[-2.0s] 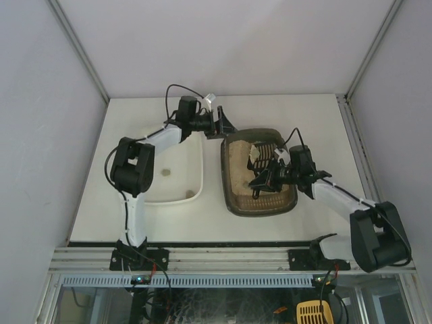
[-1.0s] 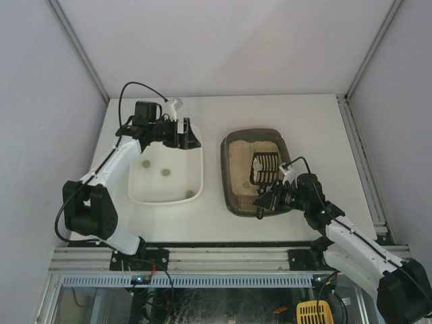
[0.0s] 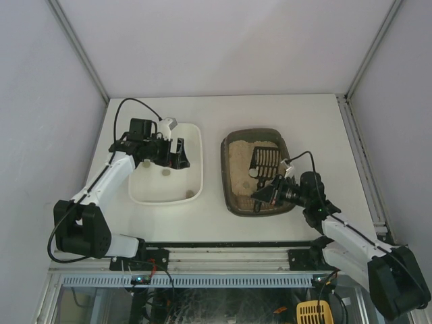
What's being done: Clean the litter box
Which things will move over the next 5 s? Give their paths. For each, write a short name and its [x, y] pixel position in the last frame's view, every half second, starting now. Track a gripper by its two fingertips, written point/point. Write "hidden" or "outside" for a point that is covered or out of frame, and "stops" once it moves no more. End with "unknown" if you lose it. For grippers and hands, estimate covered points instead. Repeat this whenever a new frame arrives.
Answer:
black slotted litter scoop: [263, 173] [259, 172] [256, 166] [262, 161] [257, 162] [218, 142] [181, 165] [177, 160] [233, 157] [281, 158] [305, 165]
grey-green litter clump: [253, 172] [250, 170] [248, 164] [254, 158] [249, 160] [212, 143] hidden [171, 191] stops
robot's left gripper: [171, 160]/[189, 165] [171, 161]/[189, 165] [170, 161]/[188, 166] [170, 162]/[188, 166] [170, 162]/[188, 166] [133, 139]/[152, 135] [117, 147]/[135, 138] [116, 150]/[135, 140] [138, 145]/[160, 141] [194, 147]/[216, 144] [218, 153]/[240, 153]
robot's right gripper: [250, 196]/[251, 196] [247, 192]/[247, 193] [244, 185]/[244, 186] [247, 178]/[247, 179] [244, 180]/[244, 181] [216, 173]/[217, 174] [188, 183]/[190, 182] [201, 176]/[202, 175] [236, 173]/[237, 172] [271, 180]/[273, 181] [285, 189]/[286, 190]

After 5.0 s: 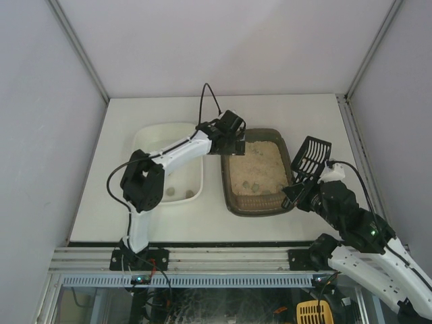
black slotted litter scoop: [307, 166] [316, 167] [327, 173] [349, 184] [366, 201] [373, 207] [374, 207] [374, 206] [361, 193] [274, 168] [256, 177]
dark litter box with sand: [259, 172] [259, 172] [260, 172] [255, 186] [252, 185] [256, 190] [247, 192] stops
grey-green litter clump: [171, 191] hidden hidden hidden hidden hidden [162, 191] [161, 191] hidden [161, 191] [161, 191]
grey-green litter clump: [280, 188] [281, 187] [278, 191] [254, 210] [229, 189] [252, 179] [245, 179] stops
grey-green litter clump: [266, 193] [266, 192] [264, 192] [243, 202] [235, 183] [243, 181] [236, 180] stops
grey-green litter clump: [255, 187] [256, 186] [255, 186] [243, 192] [238, 177] [232, 182] hidden hidden [221, 178] stops
grey-green litter clump: [246, 184] [246, 184] [248, 182] [241, 186] hidden [223, 190] [216, 191] stops
grey-green litter clump: [190, 194] [190, 194] [190, 194] hidden hidden hidden hidden hidden [179, 195] stops
robot's left gripper: [218, 152]/[240, 152] [228, 138]/[233, 140] [239, 133]/[241, 135] [269, 141]/[269, 145] [292, 156]/[291, 159] [308, 186]/[305, 188] [294, 199]/[290, 200] [297, 201]/[274, 209] [284, 146]/[266, 163] [213, 92]/[230, 114] [162, 125]/[187, 124]
robot's right gripper: [285, 189]/[286, 190] [292, 190]/[293, 190] [299, 194]/[301, 195] [319, 201]/[320, 202] [334, 214]/[335, 216] [339, 218]/[340, 219] [339, 218]/[340, 220] [341, 218]/[342, 220] [333, 213]/[334, 214] [263, 193]/[264, 194] [255, 202]/[257, 202]

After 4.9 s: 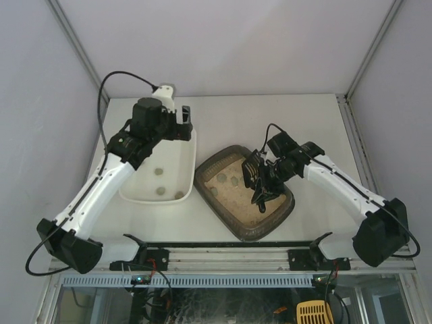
black slotted litter scoop: [255, 178] [256, 177] [255, 177] [252, 177] [246, 178] [248, 179] [252, 186] [254, 183] [253, 182] [263, 174] [248, 183]
grey-green litter clump: [244, 180] [243, 180] [243, 180] [242, 180] hidden [242, 180] [244, 179] [246, 174] [244, 173] [254, 173] [239, 183]
robot's left gripper: [166, 123]/[192, 126] [173, 145]/[192, 135] [172, 153]/[188, 138] [169, 152]/[185, 135] [169, 151]/[184, 135] [168, 151]/[183, 135] [168, 151]/[183, 135] [156, 150]/[175, 136] [152, 149]/[171, 136] stops
robot's right gripper: [254, 202]/[256, 202] [259, 200]/[261, 200] [260, 205]/[262, 205] [253, 203]/[255, 203] [246, 207]/[248, 207] [246, 206]/[247, 206] [251, 209]/[253, 209] [252, 213]/[253, 213] [245, 210]/[246, 210] [249, 202]/[250, 202] [241, 210]/[242, 210]

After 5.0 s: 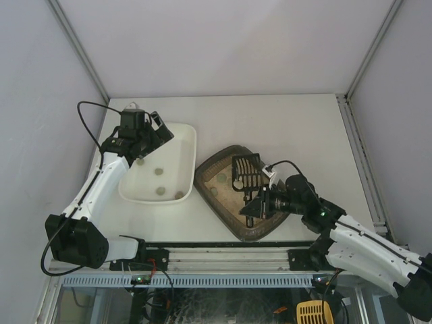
black slotted litter scoop: [248, 183] [260, 174] [254, 175] [251, 170] [215, 148] [176, 165] [167, 165] [162, 167] [159, 174] [158, 176] [168, 164]
grey-green litter clump: [238, 184] [251, 173] [246, 174] [241, 168] [206, 151] hidden hidden hidden hidden hidden [175, 180]
robot's left gripper: [152, 148]/[171, 135] [152, 148]/[172, 135] [145, 149]/[166, 137] [148, 151]/[169, 140] [121, 123]/[142, 114] [96, 142]/[120, 131] [91, 142]/[116, 132] [93, 142]/[118, 132] [93, 141]/[117, 131] [95, 142]/[119, 132] [98, 142]/[121, 132]
robot's right gripper: [241, 210]/[242, 210] [246, 202]/[247, 202] [242, 201]/[243, 201] [237, 196]/[238, 197] [213, 179]/[214, 179] [185, 187]/[187, 186] [188, 181]/[189, 180] [188, 175]/[189, 173] [185, 177]/[186, 176] [189, 176]/[189, 174] [191, 180]/[192, 179]

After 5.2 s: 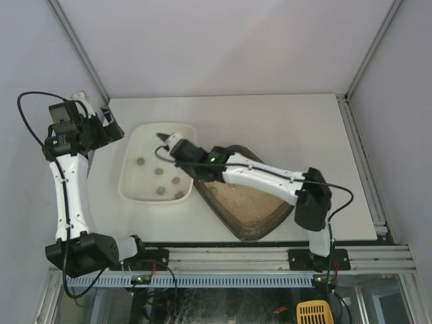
black slotted litter scoop: [176, 155] [191, 165] [241, 163] [250, 184] [245, 186] [240, 182] [243, 183] [252, 189] [259, 179] [254, 185] [261, 178]
grey-green litter clump: [232, 182] [232, 182] [232, 182] [232, 182] [231, 182] [231, 182] [234, 182] [241, 180] [250, 165] [245, 179] [252, 179]
robot's left gripper: [99, 142]/[123, 132] [133, 141]/[156, 136] [180, 157]/[200, 153] [199, 157]/[218, 152] [198, 153]/[217, 148] [196, 153]/[215, 147] [195, 152]/[214, 146] [180, 139]/[202, 137] [139, 118]/[165, 114] [130, 129]/[158, 125] [130, 132]/[157, 127]
robot's right gripper: [196, 170]/[198, 169] [203, 193]/[204, 192] [243, 192]/[245, 192] [252, 209]/[254, 209] [245, 207]/[247, 208] [236, 202]/[237, 203] [240, 206]/[242, 207] [248, 217]/[249, 217] [249, 206]/[249, 206] [248, 212]/[249, 211] [247, 210]/[248, 209]

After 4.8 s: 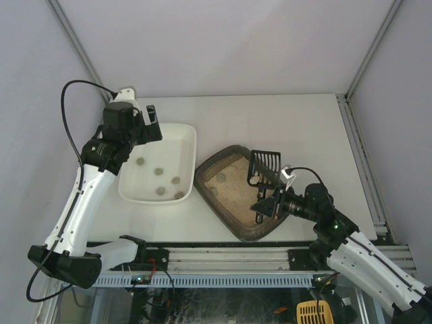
black slotted litter scoop: [263, 179] [257, 176] [270, 170] [252, 179] [239, 155] [171, 154] [169, 157] [179, 160] [203, 169] [226, 178] [234, 181]
grey-green litter clump: [254, 180] [248, 178] [262, 168] [243, 180] [231, 157] hidden [164, 198] [166, 197] stops
robot's left gripper: [131, 132]/[158, 127] [131, 131]/[158, 127] [133, 131]/[159, 127] [131, 132]/[157, 127] [114, 136]/[137, 124] [92, 151]/[105, 130] [86, 152]/[99, 130] [119, 143]/[135, 127] [180, 149]/[196, 137] [185, 151]/[201, 140] [182, 158]/[199, 148]
robot's right gripper: [251, 206]/[252, 206] [247, 204]/[247, 203] [255, 196]/[256, 196] [241, 206]/[242, 207] [231, 183]/[232, 184] [179, 178]/[180, 177] [194, 178]/[195, 177] [218, 184]/[220, 183] [254, 218]/[255, 218] [243, 209]/[244, 209] [232, 203]/[233, 203]

